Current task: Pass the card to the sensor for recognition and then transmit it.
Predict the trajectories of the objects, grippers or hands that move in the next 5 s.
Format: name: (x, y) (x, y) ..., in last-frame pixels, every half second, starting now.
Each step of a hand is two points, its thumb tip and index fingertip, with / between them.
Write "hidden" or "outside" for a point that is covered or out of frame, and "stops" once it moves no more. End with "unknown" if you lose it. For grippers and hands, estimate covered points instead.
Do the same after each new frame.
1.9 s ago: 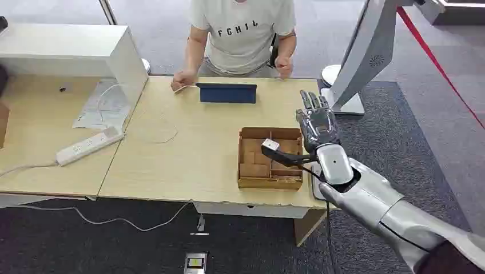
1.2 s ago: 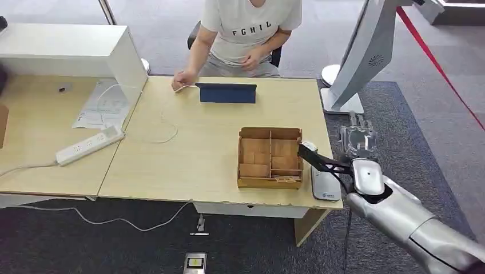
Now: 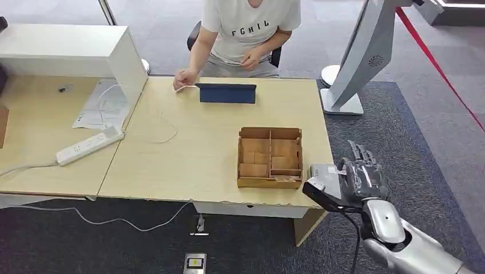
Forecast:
white card: (339, 173) (334, 179) (328, 183) (322, 187) (324, 180) (329, 147) (323, 119) (318, 123) (323, 123) (342, 120) (310, 85)
right robot hand: (343, 173)/(340, 167) (336, 182)/(332, 175) (330, 185)/(326, 179) (324, 189)/(320, 183) (325, 182)/(320, 175) (329, 150)/(324, 142) (324, 122)/(319, 114) (317, 127)/(312, 119) (324, 127)/(320, 119) (336, 136)/(346, 110) (353, 146)/(362, 104)
human hand on the right: (243, 58)/(241, 65) (243, 58)/(241, 65) (243, 58)/(241, 65) (243, 58)/(241, 65) (243, 58)/(241, 65) (249, 57)/(247, 64) (277, 49)/(277, 56) (302, 98)/(308, 110) (321, 108)/(314, 121) (347, 108)/(336, 117) (306, 80)/(307, 87)

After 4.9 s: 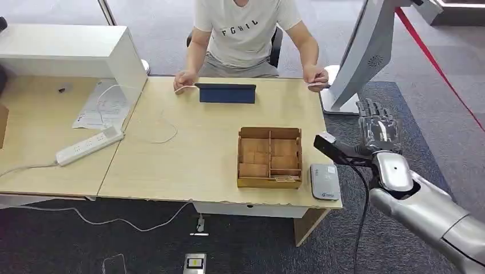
white card: (317, 84) (282, 88) (279, 87) (276, 87) hidden hidden (276, 87) stops
right robot hand: (352, 144)/(359, 101) (361, 156)/(374, 113) (366, 168)/(379, 120) (371, 180)/(384, 128) (375, 180)/(388, 126) (377, 172)/(389, 117) (392, 170)/(405, 117) (388, 180)/(403, 127) (358, 197)/(369, 142) (333, 200)/(341, 147) (310, 199)/(314, 150)
left robot hand: outside (130, 271)/(114, 240) outside outside outside (120, 273)/(105, 251) outside outside outside outside outside
human hand on the left: (181, 81)/(178, 89) (181, 81)/(178, 89) (181, 81)/(178, 89) (181, 81)/(178, 89) (181, 81)/(178, 89) (188, 75)/(183, 81) (219, 70)/(214, 74) (234, 74)/(231, 78) (227, 77)/(223, 81) (242, 76)/(241, 80) (264, 74)/(266, 79)
human hand on the right: (312, 80)/(312, 87) (282, 79)/(284, 89) (274, 83)/(280, 93) (266, 86)/(275, 98) (266, 86)/(273, 98) (263, 85)/(271, 97) (261, 66)/(262, 74) (240, 60)/(237, 68) (234, 59)/(231, 67) (232, 55)/(229, 64) (230, 51)/(228, 60)

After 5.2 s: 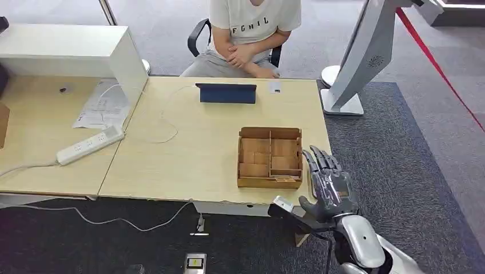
right robot hand: (301, 198)/(304, 151) (295, 196)/(297, 150) (294, 195)/(296, 151) (291, 197)/(292, 152) (289, 198)/(288, 153) (287, 202)/(285, 156) (285, 206)/(281, 160) (284, 207)/(280, 162) (290, 204)/(287, 160) (290, 191)/(287, 170) (291, 186)/(289, 177)
human hand on the left: (273, 73)/(276, 78) (275, 74)/(278, 78) (271, 75)/(274, 79) (271, 75)/(274, 79) (270, 75)/(273, 79) (269, 75)/(272, 79) (268, 75)/(271, 79) (269, 73)/(271, 78) (263, 72)/(262, 78) (267, 68)/(268, 76) (273, 68)/(273, 76)
human hand on the right: (230, 49)/(227, 59) (229, 48)/(226, 55) (230, 49)/(227, 58) (231, 48)/(228, 56) (232, 48)/(229, 55) (234, 53)/(232, 62) (235, 57)/(233, 68) (233, 53)/(233, 64) (230, 50)/(229, 61) (229, 44)/(226, 53) (231, 46)/(229, 57)

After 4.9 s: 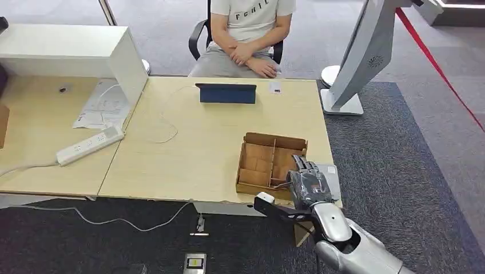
tan card: (283, 185) (283, 185) (283, 185) (284, 195) stops
right robot hand: (291, 185)/(289, 177) (291, 186)/(288, 178) (288, 186)/(285, 179) (293, 171)/(290, 163) (291, 180)/(290, 158) (291, 188)/(290, 153) (289, 197)/(290, 148) (281, 214)/(281, 165) (282, 214)/(284, 167) stops
human hand on the left: (273, 68)/(274, 76) (271, 68)/(272, 76) (264, 65)/(264, 73) (195, 64)/(188, 69) (192, 70)/(185, 75) (189, 75)/(182, 80) (186, 80)/(180, 86) stops
human hand on the right: (231, 46)/(229, 57) (231, 46)/(229, 57) (228, 40)/(224, 48) (235, 42)/(233, 48) (236, 46)/(233, 53) (236, 50)/(233, 58) (237, 54)/(233, 63) stops

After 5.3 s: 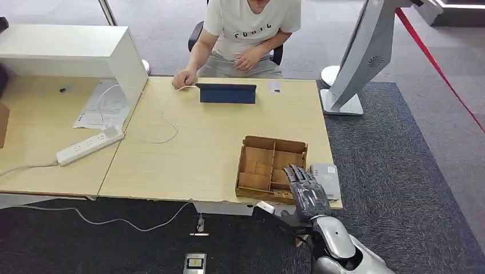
tan card: (284, 195) (284, 195) (286, 192) (286, 191) (293, 173) (293, 145) (294, 117) (292, 98) (290, 79) (282, 78) (271, 87)
right robot hand: (283, 213)/(284, 167) (286, 204)/(284, 179) (289, 194)/(286, 186) (289, 192)/(286, 185) (296, 163)/(295, 156) (297, 135)/(295, 127) (298, 107)/(296, 98) (302, 116)/(307, 95) (306, 125)/(318, 91) (367, 157)/(383, 120) (447, 195)/(465, 160)
human hand on the right: (237, 56)/(234, 64) (237, 56)/(234, 64) (237, 56)/(234, 64) (237, 56)/(234, 64) (238, 58)/(235, 65) (257, 73)/(259, 82) (277, 88)/(283, 98) (282, 80)/(284, 89) (287, 73)/(285, 79) (280, 75)/(281, 82) (268, 82)/(274, 91)

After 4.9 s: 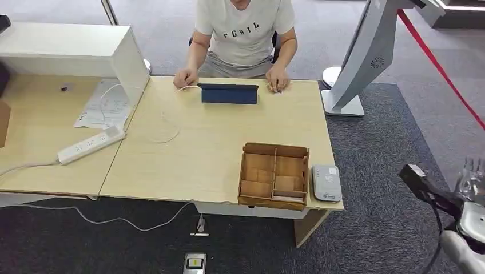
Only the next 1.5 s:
robot's right hand: (471, 173) outside outside outside

